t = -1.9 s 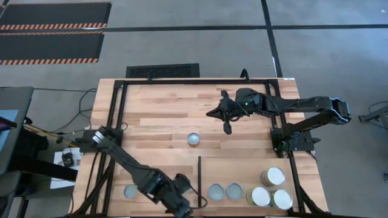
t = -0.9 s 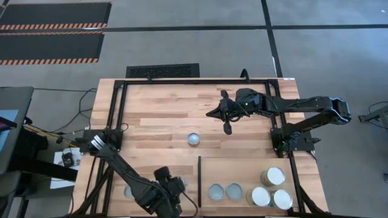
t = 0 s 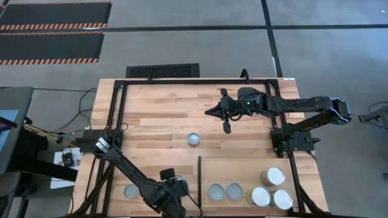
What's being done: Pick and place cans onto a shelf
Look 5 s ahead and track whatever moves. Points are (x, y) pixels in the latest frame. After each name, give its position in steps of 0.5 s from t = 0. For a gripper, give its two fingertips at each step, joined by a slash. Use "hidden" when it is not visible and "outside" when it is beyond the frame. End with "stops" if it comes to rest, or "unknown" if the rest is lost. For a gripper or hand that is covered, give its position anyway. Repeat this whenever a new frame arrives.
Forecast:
large can with blue-green label: (179, 184) (178, 183) (177, 183) (176, 182) (175, 180) (180, 167) (186, 152) (193, 136) (201, 141) (210, 152) (219, 162)
robot's left gripper: (178, 187)/(179, 194) (178, 188)/(178, 188) (176, 188)/(176, 188) (179, 183)/(179, 184) (177, 181)/(178, 185) (175, 182)/(175, 182) (166, 164)/(166, 164) (178, 137)/(178, 137) (209, 142)/(209, 142) (218, 161)/(218, 161) (217, 166)/(217, 166)
robot's right gripper: (205, 113)/(205, 113) (205, 111)/(205, 111) (205, 111)/(205, 111) (205, 111)/(205, 111) (205, 111)/(205, 111) (205, 111)/(205, 111) (204, 106)/(204, 106) (226, 105)/(226, 104) (236, 95)/(236, 95) (236, 98)/(237, 98) (235, 101)/(235, 101)

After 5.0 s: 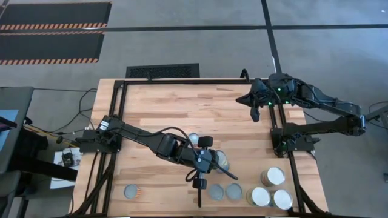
large can with blue-green label: (219, 162) (220, 163) (220, 163) (221, 164) (222, 165) (225, 167) (226, 167) (227, 168) (230, 169) (239, 173) (247, 174)
robot's left gripper: (217, 166)/(217, 166) (218, 167)/(218, 168) (215, 160)/(215, 161) (209, 175)/(209, 175) (189, 154)/(189, 154) (182, 149)/(182, 149) stops
robot's right gripper: (235, 101)/(235, 101) (235, 101)/(235, 101) (237, 108)/(237, 108) (231, 147)/(231, 147) (220, 162)/(220, 162) (226, 167)/(226, 166) (241, 170)/(241, 170) (227, 167)/(227, 167) (230, 168)/(230, 168) (242, 172)/(242, 172) (251, 171)/(251, 170)

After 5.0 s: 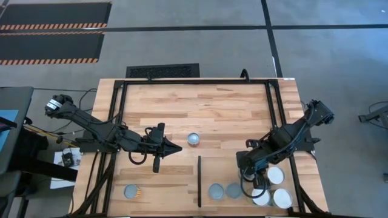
large can with blue-green label: (247, 174) (251, 174) (253, 174) (255, 175) stops
small silver-topped can: (193, 140) (193, 140) (193, 140) (193, 140) (193, 140) (193, 140) (193, 140) (194, 139) (201, 132) (222, 119) (235, 158)
robot's left gripper: (182, 149)/(182, 149) (182, 148)/(182, 148) (183, 146)/(183, 146) (183, 135)/(183, 135) (181, 136)/(181, 136) stops
robot's right gripper: (251, 171)/(251, 170) (257, 173)/(257, 173) (258, 175)/(258, 175) (256, 176)/(255, 172) (234, 150)/(233, 149) (209, 138)/(209, 137) (201, 145)/(198, 139) (198, 145)/(196, 140) (202, 137)/(202, 137) (221, 124)/(221, 124) (238, 164)/(238, 163)

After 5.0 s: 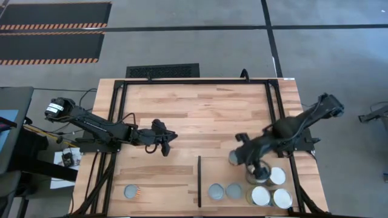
small silver-topped can: (235, 158) (233, 164) (234, 169) (235, 171) stops
robot's left gripper: (178, 136)/(178, 136) (178, 137)/(178, 137) (178, 137)/(178, 137) (178, 137)/(178, 137) (178, 141)/(178, 141) (177, 141)/(177, 141) (177, 143)/(177, 143) (168, 148)/(168, 148) (149, 174)/(149, 174) (140, 193)/(144, 195) (135, 190)/(140, 192)
robot's right gripper: (238, 164)/(238, 163) (234, 172)/(234, 172) (238, 174)/(237, 172) (238, 176)/(235, 171) (239, 158)/(239, 158) (237, 164)/(237, 164) (232, 161)/(232, 160) (216, 131)/(216, 131) (212, 111)/(212, 111) stops

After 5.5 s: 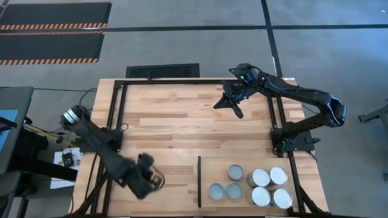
small can with orange-striped label: hidden (181, 139) (205, 145) (212, 159) (214, 166) (215, 170) stops
robot's left gripper: (150, 177)/(150, 177) (178, 129)/(178, 129) (200, 147)/(200, 147) (214, 167)/(214, 167) (212, 171)/(212, 171) (211, 171)/(211, 175) (217, 158)/(217, 158) (220, 152)/(220, 152) (200, 128)/(200, 128) (172, 109)/(172, 109) (147, 109)/(147, 109)
robot's right gripper: (214, 107)/(214, 107) (220, 106)/(220, 106) (221, 103)/(221, 103) (221, 101)/(221, 101) (222, 104)/(222, 103) (222, 103)/(222, 103) (225, 100)/(225, 100) (222, 103)/(222, 103) (225, 99)/(225, 99) (229, 103)/(229, 103) (239, 111)/(239, 111)

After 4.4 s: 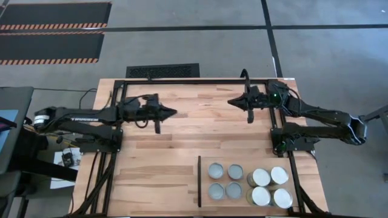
robot's left gripper: (179, 111)/(179, 111) (151, 111)/(151, 111) (149, 115)/(149, 115) (149, 112)/(149, 112) stops
robot's right gripper: (227, 102)/(227, 102) (237, 110)/(237, 110) (245, 110)/(245, 110) stops

